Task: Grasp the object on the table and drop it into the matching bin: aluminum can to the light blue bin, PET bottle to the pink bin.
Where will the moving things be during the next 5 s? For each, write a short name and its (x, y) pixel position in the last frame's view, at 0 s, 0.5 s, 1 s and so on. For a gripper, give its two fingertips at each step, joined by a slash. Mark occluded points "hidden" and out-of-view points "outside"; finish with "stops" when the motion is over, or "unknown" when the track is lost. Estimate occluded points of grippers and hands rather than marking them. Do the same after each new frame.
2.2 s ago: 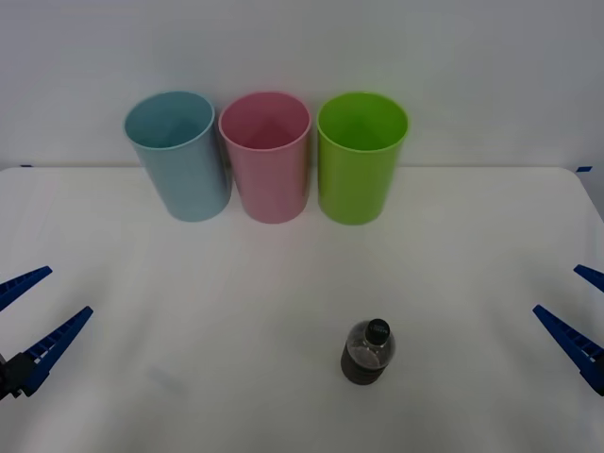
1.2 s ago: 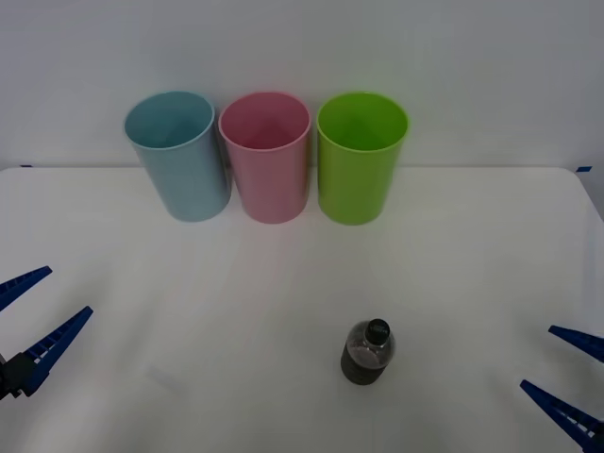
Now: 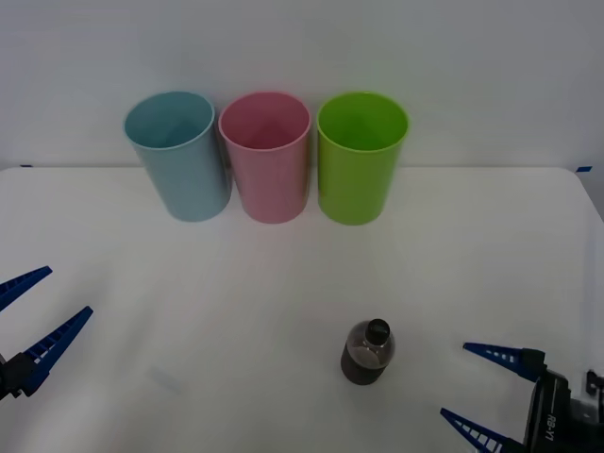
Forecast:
PET bottle with dark drink and black cap: (367, 353) (367, 353) (367, 353) (367, 353) (367, 353) (369, 351) (373, 346) (381, 325) (400, 285) (416, 227) (406, 161)
robot's right gripper: (446, 409)/(466, 348) (417, 399)/(439, 338) (386, 384)/(411, 327) (364, 380)/(390, 324) (345, 370)/(374, 316) (342, 367)/(372, 314) (354, 347)/(363, 331) (361, 326)/(368, 314) (377, 281)/(384, 269) (398, 230)/(405, 219) (382, 149)/(392, 140)

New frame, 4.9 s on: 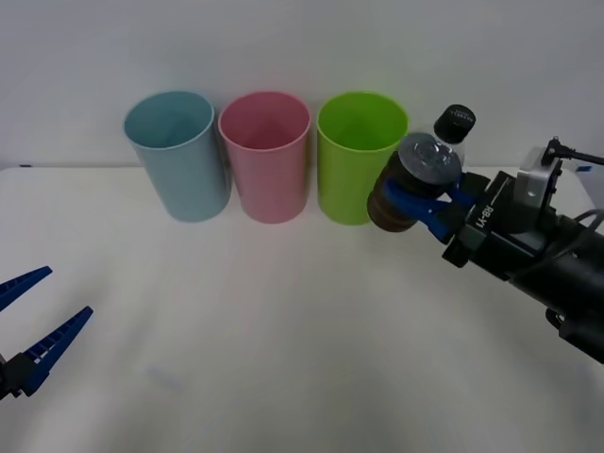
PET bottle with dark drink and black cap: (419, 172) (369, 131) (318, 90) (281, 62) (275, 63) (272, 78) (259, 139) (266, 170) stops
robot's right gripper: (391, 169)/(400, 159) (348, 108)/(358, 101) (291, 73)/(301, 67) (259, 59)/(269, 54) (256, 60)/(266, 56) (241, 65)/(285, 47) (245, 70)/(294, 49) (285, 98)/(333, 70) (336, 153)/(384, 119) (391, 226)/(439, 188) (444, 300)/(490, 255)

